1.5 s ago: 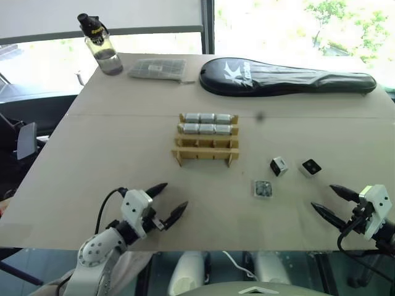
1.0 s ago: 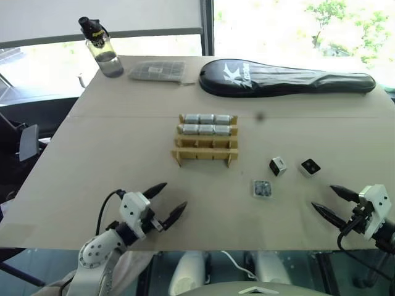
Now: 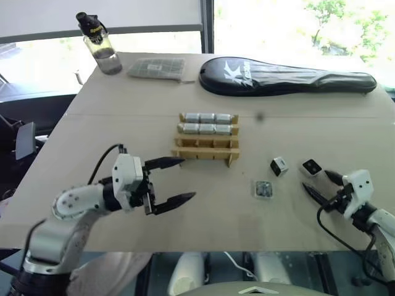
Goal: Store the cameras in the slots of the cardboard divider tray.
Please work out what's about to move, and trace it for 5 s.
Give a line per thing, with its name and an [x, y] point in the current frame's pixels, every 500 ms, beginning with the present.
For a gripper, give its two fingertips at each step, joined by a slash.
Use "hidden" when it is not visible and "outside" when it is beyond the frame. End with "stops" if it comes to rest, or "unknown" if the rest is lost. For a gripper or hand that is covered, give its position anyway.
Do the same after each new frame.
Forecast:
small black and silver cube camera: [310, 168] [309, 159] [308, 150] [271, 142] [235, 144] [199, 146] [197, 150] [201, 150] [189, 126] [185, 134] [191, 133]
left gripper: [185, 159]/[196, 193] [182, 151]/[190, 185] [178, 143]/[184, 177] [182, 133]/[190, 158] [190, 134]/[194, 152] [197, 136]/[199, 146] [195, 142]/[196, 150] [198, 141]/[199, 150] [185, 115]/[187, 129] [183, 126]/[185, 138] [189, 125]/[193, 137]
right gripper: [324, 171]/[302, 183] [319, 159]/[301, 170] [314, 147]/[301, 158] [276, 134]/[267, 150] [238, 133]/[235, 152] [200, 133]/[202, 154] [198, 139]/[201, 157] [196, 133]/[202, 163] [250, 126]/[239, 160] [302, 144]/[289, 171] [304, 141]/[289, 167]

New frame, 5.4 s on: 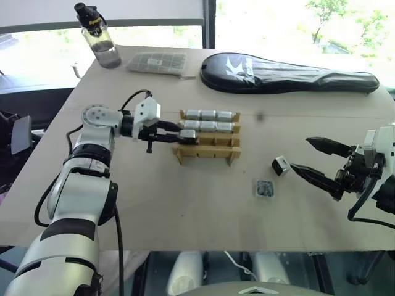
small black and silver cube camera: [280, 166] [280, 166] [280, 166] [280, 166] [280, 166] [278, 165] [276, 163] [228, 136] [216, 138] [204, 140] [201, 140]
left gripper: [185, 128]/[188, 140] [189, 129]/[199, 144] [181, 108]/[181, 135] [159, 140]/[159, 172] [164, 153]/[168, 187] [168, 150]/[172, 187] [169, 146]/[172, 184] [156, 133]/[162, 168] [144, 138]/[155, 170] [132, 143]/[147, 172] [133, 143]/[148, 172]
right gripper: [305, 139]/[290, 164] [305, 139]/[289, 165] [308, 145]/[290, 169] [306, 167]/[287, 187] [298, 166]/[278, 182] [283, 161]/[268, 168] [281, 158]/[270, 164] [229, 129]/[227, 141] [217, 131]/[215, 143] [205, 132]/[203, 145] [210, 136]/[209, 154]

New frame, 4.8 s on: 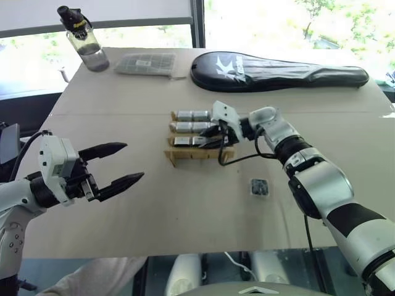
small black and silver cube camera: [182, 142] [187, 140] [189, 139] [189, 139] [189, 139] [189, 139] [189, 139] hidden hidden hidden [194, 138]
small black and silver cube camera: [199, 141] [205, 139] [207, 138] [207, 138] [207, 138] [207, 138] [207, 138] hidden hidden hidden [212, 137]
plastic-wrapped cube camera: [259, 187] [261, 188] [262, 188] [262, 188] [250, 176] [224, 153] [208, 142] [205, 140] [210, 136] [221, 134] [231, 131]
cardboard divider tray: [200, 138] [205, 135] [207, 134] [207, 134] [207, 134] [207, 134] [207, 134] [208, 134] [210, 134] stops
left gripper: [128, 144]/[144, 173] [140, 141]/[153, 171] [149, 146]/[155, 179] [154, 157]/[153, 192] [168, 157]/[163, 192] [190, 136]/[193, 160] [201, 129]/[206, 144] [206, 129]/[209, 138] [210, 126]/[214, 136] [221, 124]/[225, 135] [233, 123]/[236, 134]
right gripper: [199, 134]/[198, 147] [227, 139]/[225, 165] [244, 152]/[243, 180] [256, 169]/[253, 193] [249, 166]/[249, 186] [222, 139]/[225, 160] [205, 127]/[209, 149] [205, 127]/[208, 152] [229, 130]/[226, 160] [276, 147]/[265, 174] [324, 163]/[303, 189]

